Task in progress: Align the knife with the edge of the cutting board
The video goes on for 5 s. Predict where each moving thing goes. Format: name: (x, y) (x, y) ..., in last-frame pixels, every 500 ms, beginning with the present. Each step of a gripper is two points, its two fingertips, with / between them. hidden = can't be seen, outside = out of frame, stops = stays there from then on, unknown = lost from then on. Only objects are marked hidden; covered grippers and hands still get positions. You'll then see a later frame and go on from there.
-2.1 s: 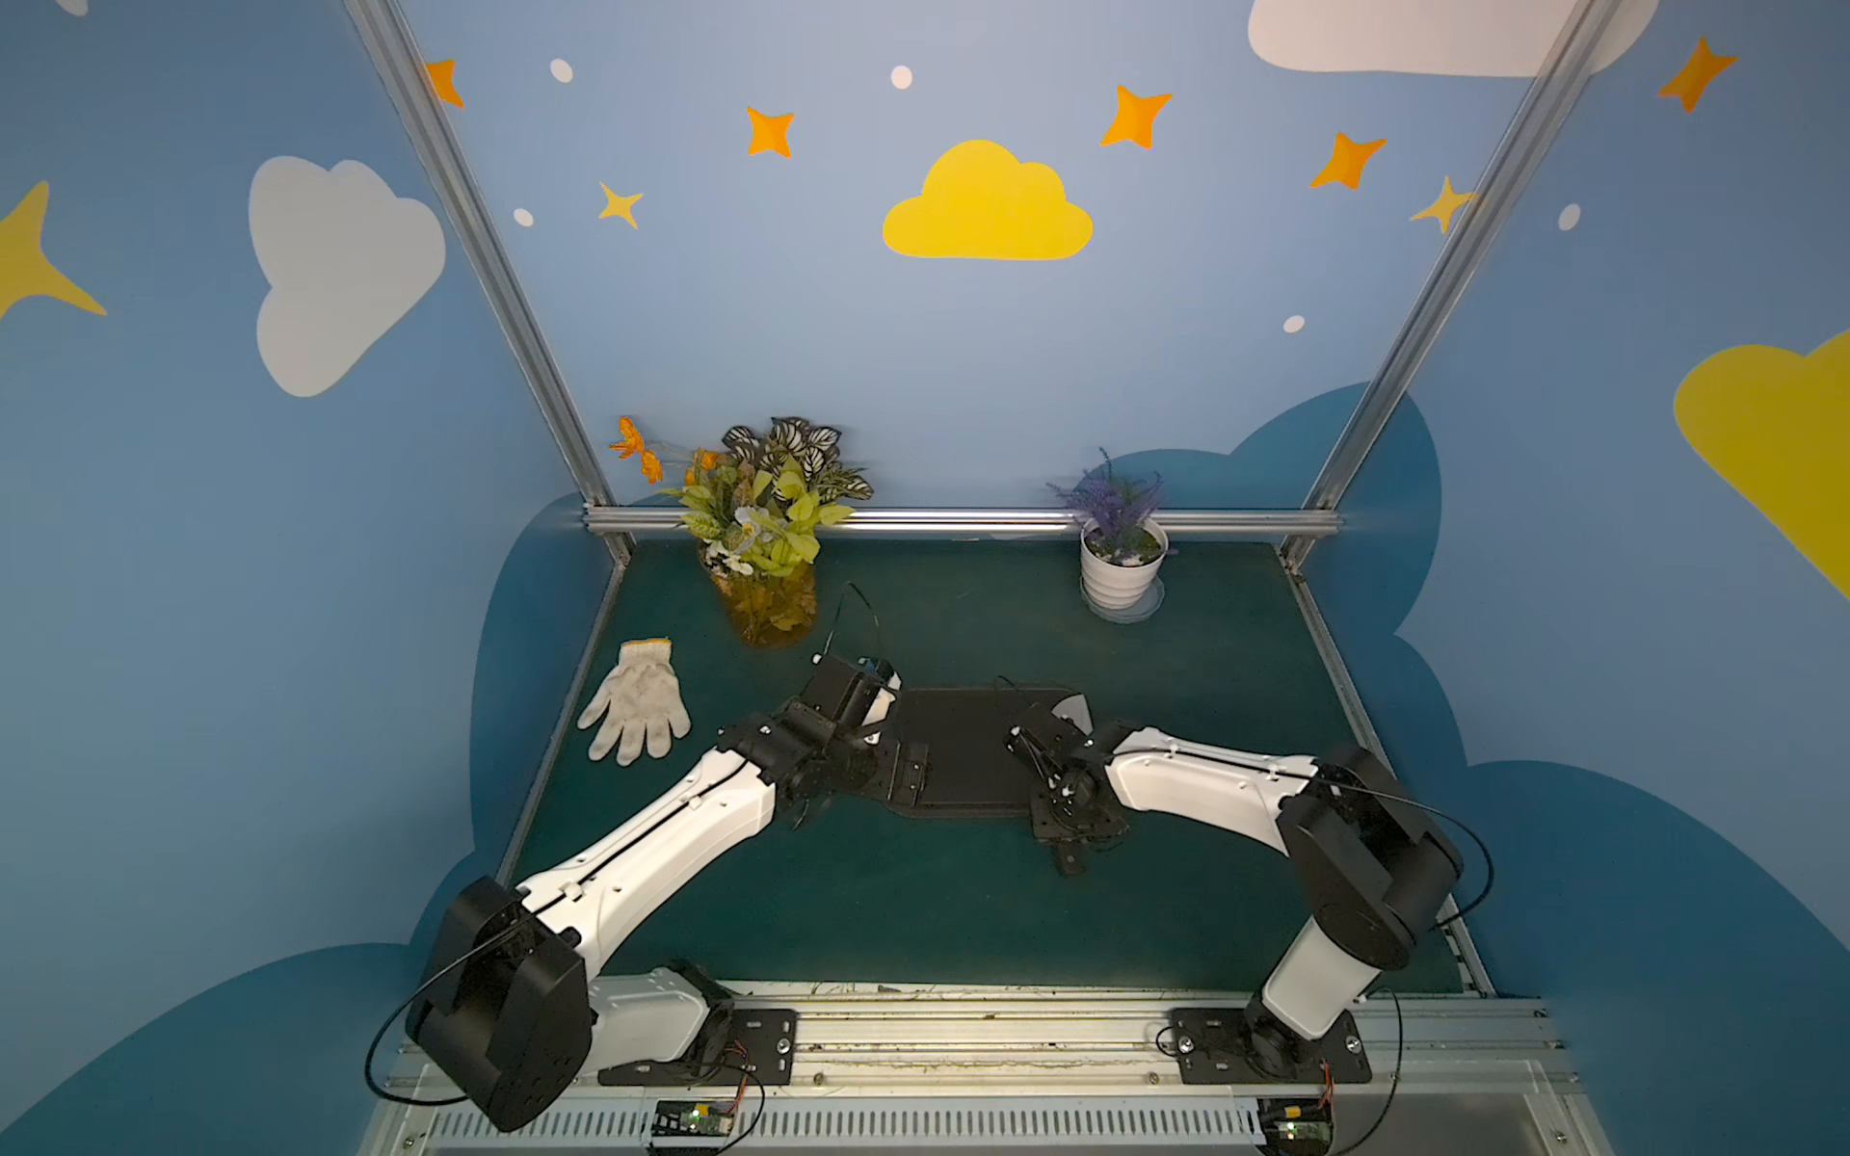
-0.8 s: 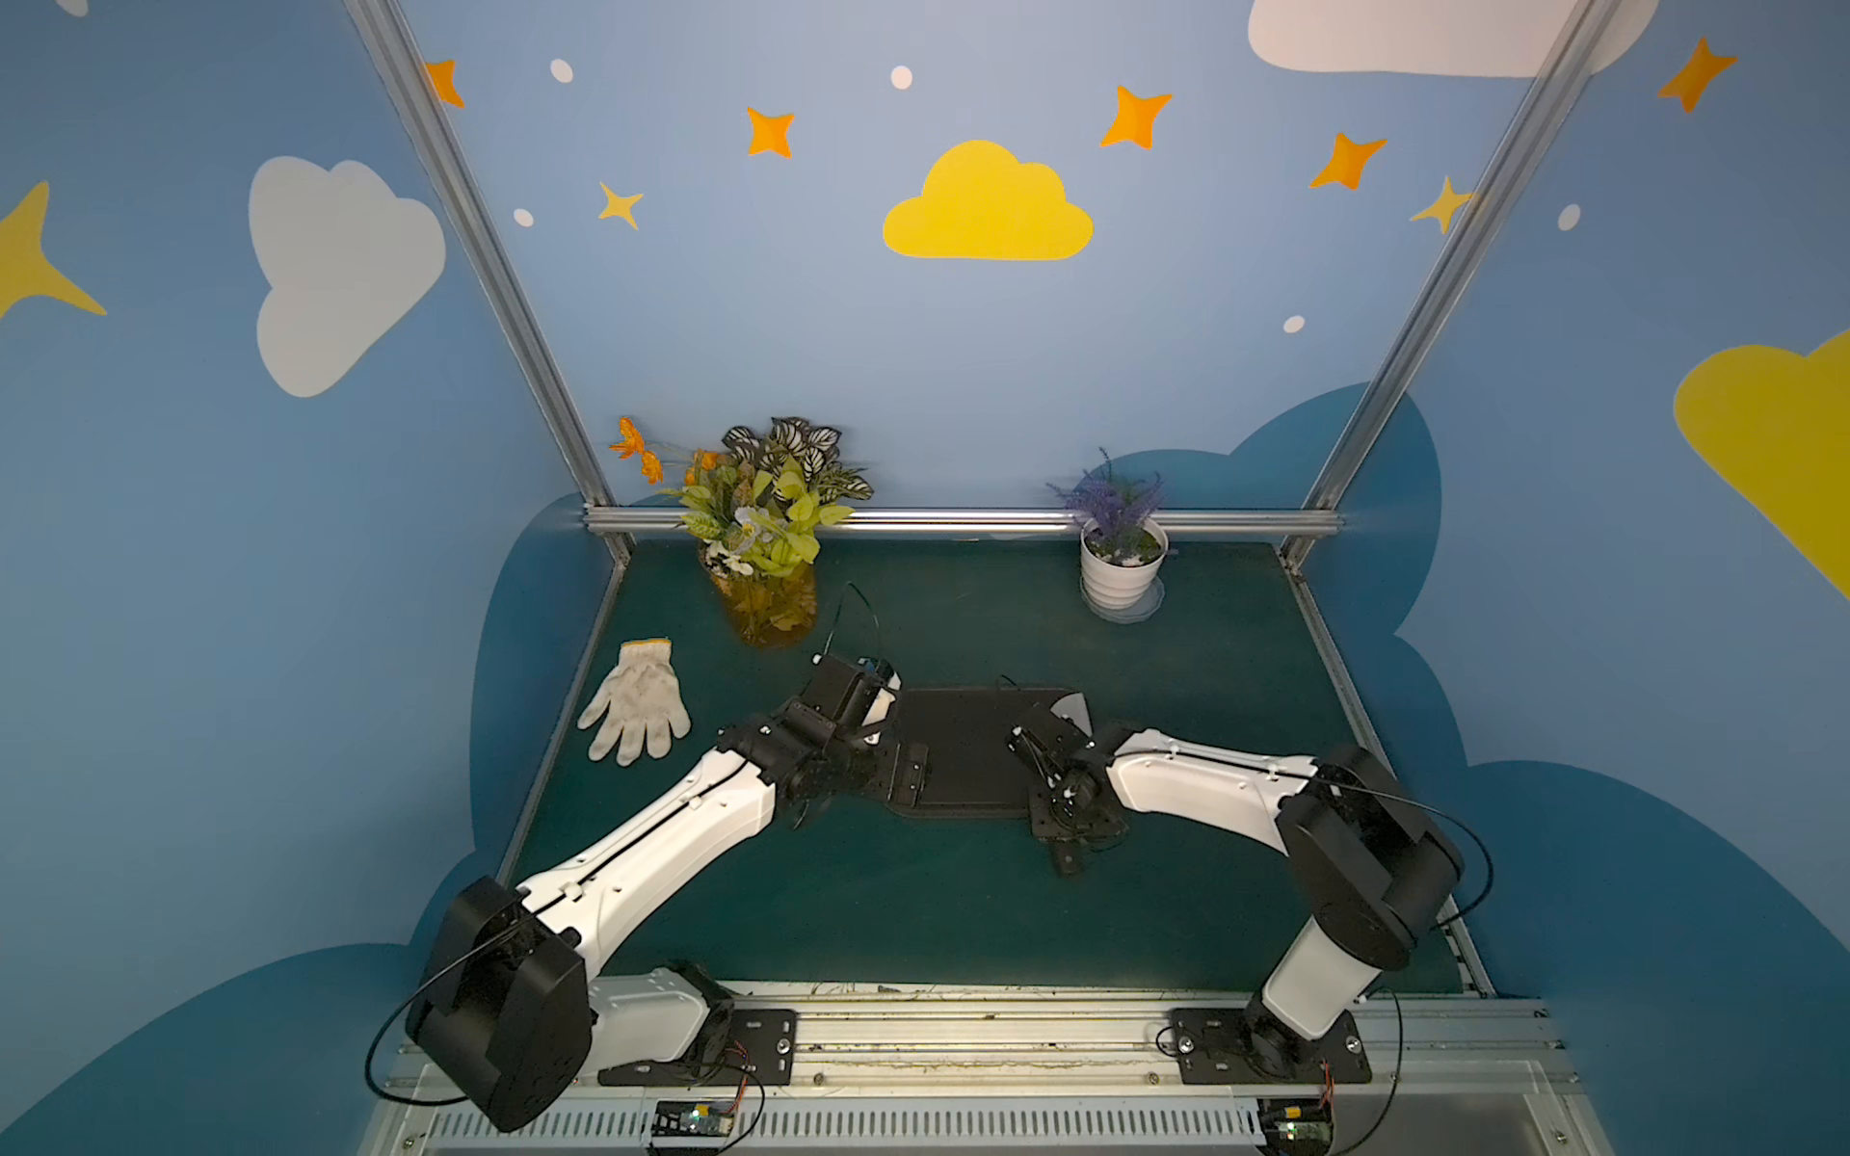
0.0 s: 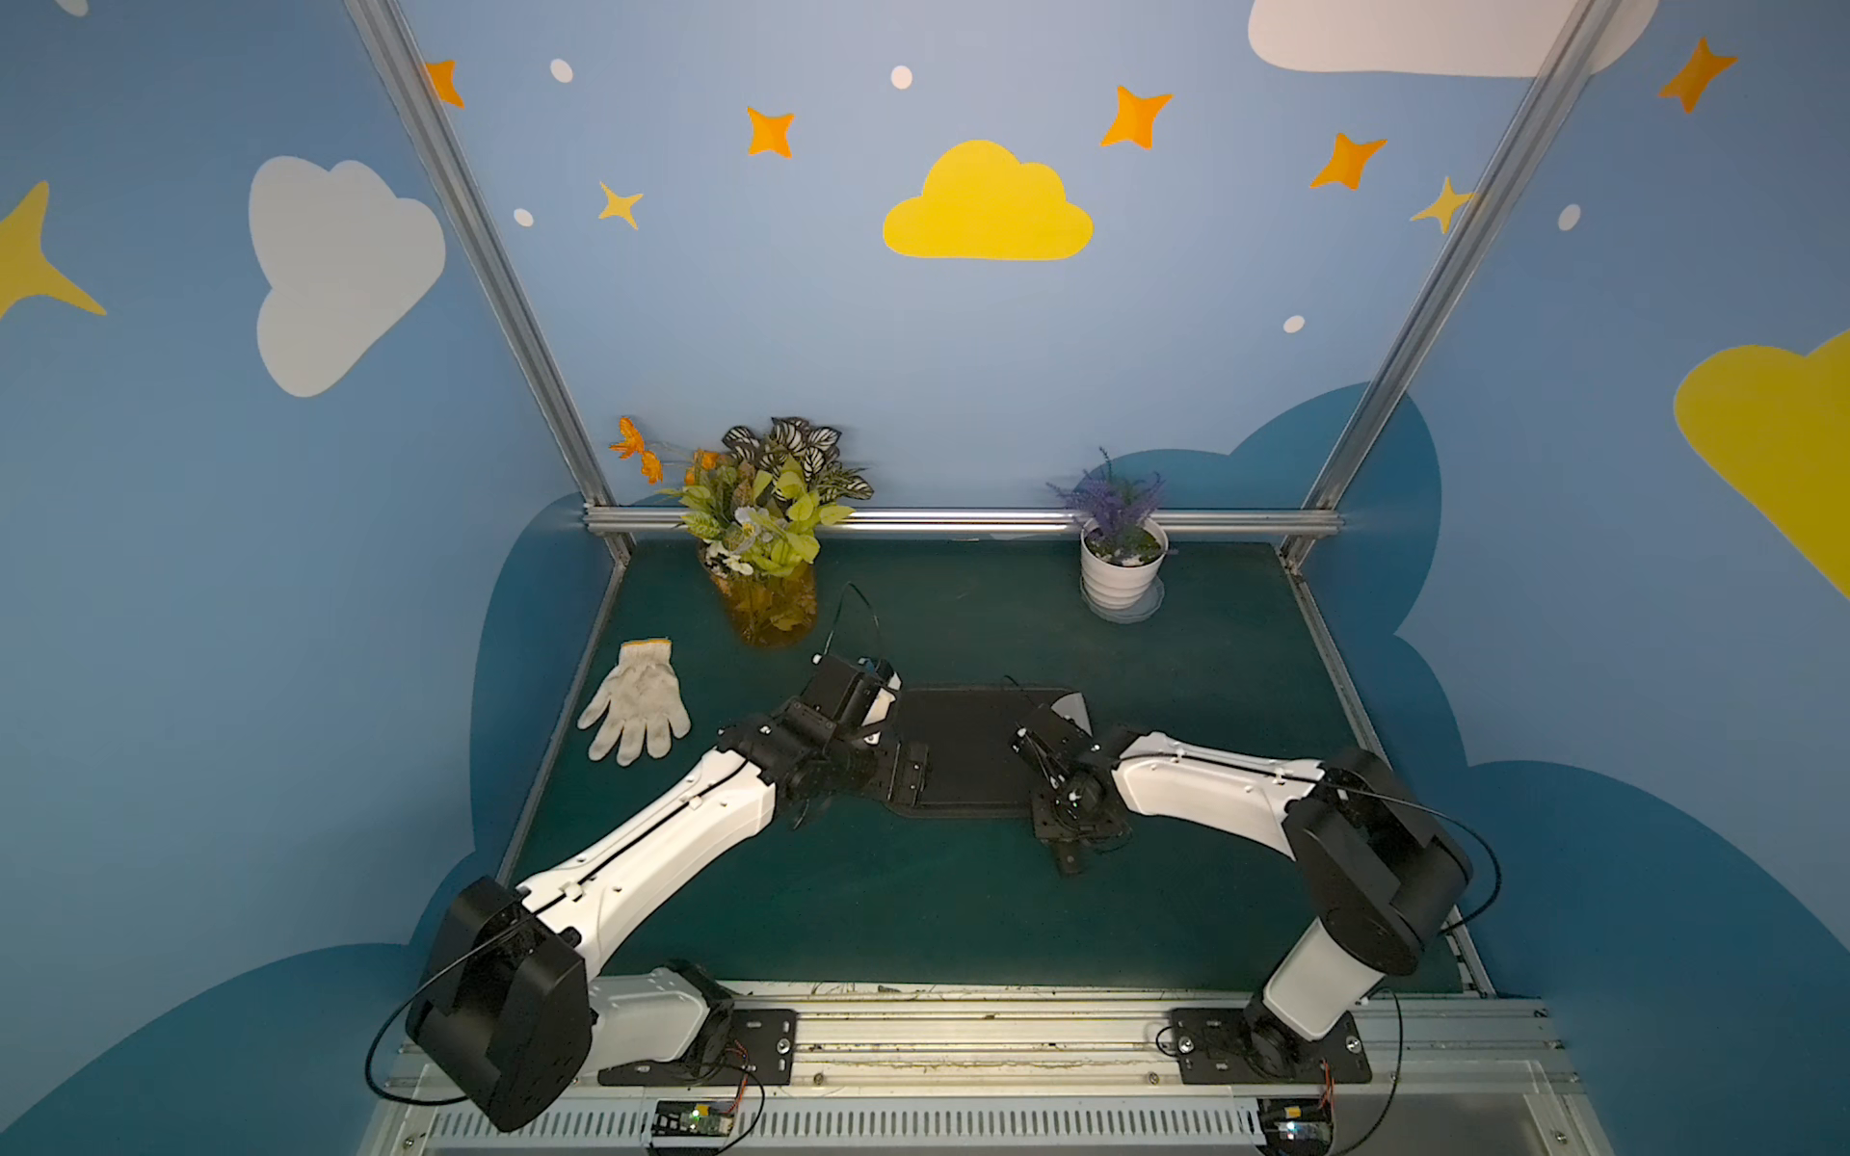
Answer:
left gripper: (928, 766)/(922, 789) (928, 766)/(922, 789) (928, 766)/(922, 789) (928, 766)/(922, 789) (928, 766)/(922, 789) (923, 764)/(918, 787) (884, 737)/(881, 760) (836, 700)/(836, 724) (806, 673)/(809, 696) (809, 694)/(810, 716) (811, 715)/(811, 736)
right gripper: (1041, 812)/(1044, 832) (1041, 812)/(1044, 832) (1041, 812)/(1044, 832) (1043, 812)/(1044, 832) (1044, 812)/(1044, 832) (1032, 810)/(1032, 832) (1051, 778)/(1050, 801) (1156, 709)/(1150, 732) (1234, 688)/(1223, 708) (1227, 695)/(1218, 715) (1220, 702)/(1212, 722)

